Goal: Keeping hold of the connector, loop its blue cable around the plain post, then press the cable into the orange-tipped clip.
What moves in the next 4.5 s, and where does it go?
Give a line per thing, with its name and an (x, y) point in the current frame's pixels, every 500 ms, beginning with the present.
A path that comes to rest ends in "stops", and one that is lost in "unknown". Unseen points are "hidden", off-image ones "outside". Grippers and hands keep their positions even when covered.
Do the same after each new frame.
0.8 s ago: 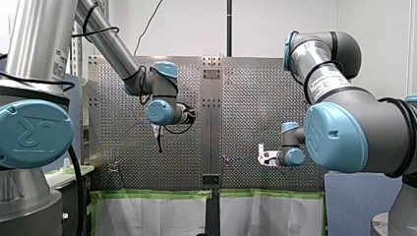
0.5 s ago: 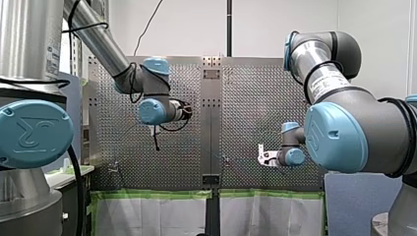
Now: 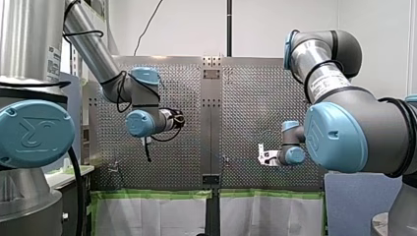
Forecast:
thin blue cable with connector: (186, 128) (188, 138) stops
robot's left gripper: (182, 118) (174, 136) (176, 134) (180, 129) stops
robot's right gripper: (271, 159) (275, 147) (285, 129) (285, 116) (281, 118) stops

